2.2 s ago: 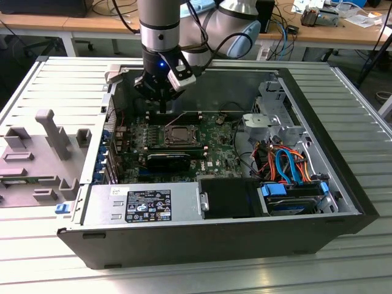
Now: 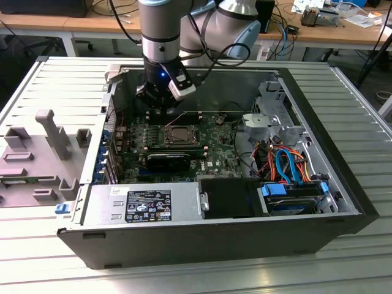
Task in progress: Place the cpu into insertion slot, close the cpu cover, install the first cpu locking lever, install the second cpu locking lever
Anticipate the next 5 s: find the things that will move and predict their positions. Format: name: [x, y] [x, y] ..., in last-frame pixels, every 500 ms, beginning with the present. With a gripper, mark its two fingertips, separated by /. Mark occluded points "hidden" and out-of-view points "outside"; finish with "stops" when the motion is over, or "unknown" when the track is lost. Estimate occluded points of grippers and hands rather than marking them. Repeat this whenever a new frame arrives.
gripper: [164, 118]/[164, 118] [165, 120]/[165, 120] [167, 121]/[167, 121] [170, 122]/[170, 122] [172, 123]/[171, 123] [174, 124]/[174, 124] [176, 125]/[176, 125] [178, 125]/[178, 125] [181, 126]/[180, 126] [186, 126]/[185, 127] [186, 127]/[186, 127]

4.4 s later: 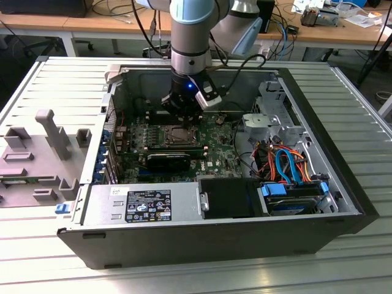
gripper: [185, 126]/[185, 126] [186, 127]/[186, 127] [186, 127]/[186, 127] [186, 128]/[186, 128] [187, 125]/[186, 125] [186, 123]/[185, 123] [181, 123]/[181, 123] [176, 124]/[175, 124] [171, 124]/[170, 124] [170, 120]/[170, 120] [170, 120]/[170, 120]

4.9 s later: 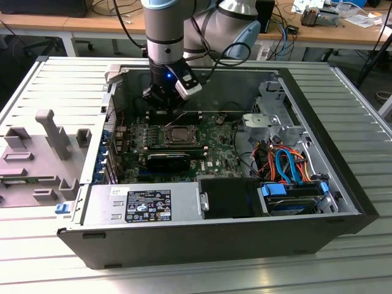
gripper: [170, 120]/[170, 120] [171, 121]/[170, 121] [172, 122]/[171, 122] [175, 122]/[175, 122] [178, 124]/[178, 124] [180, 124]/[180, 124] [183, 124]/[183, 124] [185, 125]/[185, 125] [185, 126]/[185, 126] [186, 126]/[185, 126] [189, 127]/[188, 127]

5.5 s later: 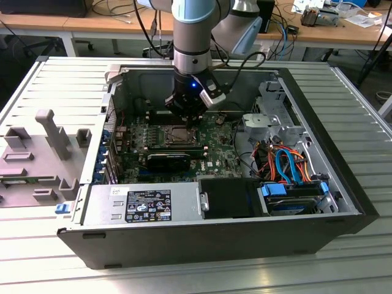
gripper: [189, 127]/[189, 127] [189, 126]/[189, 126] [186, 123]/[186, 123] [177, 123]/[176, 123] [173, 123]/[173, 123] stops

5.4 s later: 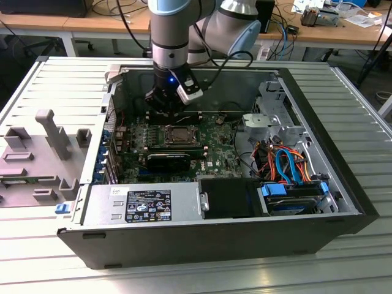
gripper: [172, 123]/[171, 123] [173, 123]/[173, 123] [177, 123]/[177, 123] [179, 123]/[179, 123] [183, 124]/[183, 124] [184, 124]/[184, 124] [185, 125]/[185, 125] [186, 126]/[186, 126] stops

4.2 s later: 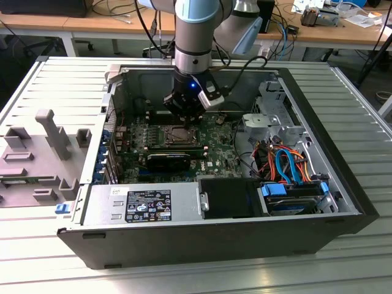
gripper: [187, 127]/[187, 127] [187, 127]/[187, 127] [188, 128]/[188, 128] [189, 128]/[189, 128] [189, 128]/[189, 129] [189, 128]/[189, 128] [188, 128]/[188, 128] [184, 128]/[184, 128] [180, 128]/[180, 128] [175, 128]/[175, 128] [174, 125]/[174, 125]

